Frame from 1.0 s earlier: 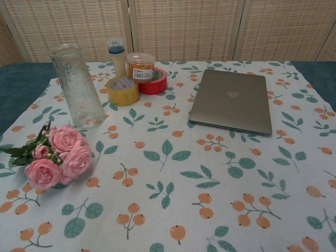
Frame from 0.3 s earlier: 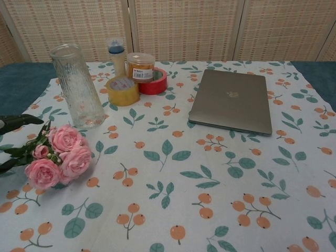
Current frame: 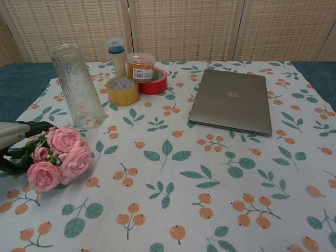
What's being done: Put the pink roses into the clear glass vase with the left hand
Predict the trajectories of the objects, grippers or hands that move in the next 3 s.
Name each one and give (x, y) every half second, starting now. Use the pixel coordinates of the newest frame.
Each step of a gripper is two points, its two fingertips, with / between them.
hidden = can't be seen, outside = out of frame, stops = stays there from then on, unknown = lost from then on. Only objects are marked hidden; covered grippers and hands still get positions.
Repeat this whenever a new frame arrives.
pink rose bouquet: (51, 157) (62, 129) (3, 3) (31, 13) (51, 12) (64, 19) (63, 27)
left robot gripper: (58, 129)/(32, 166) (54, 115)/(44, 139) outside outside outside (59, 26)/(65, 38) (48, 27)/(56, 54)

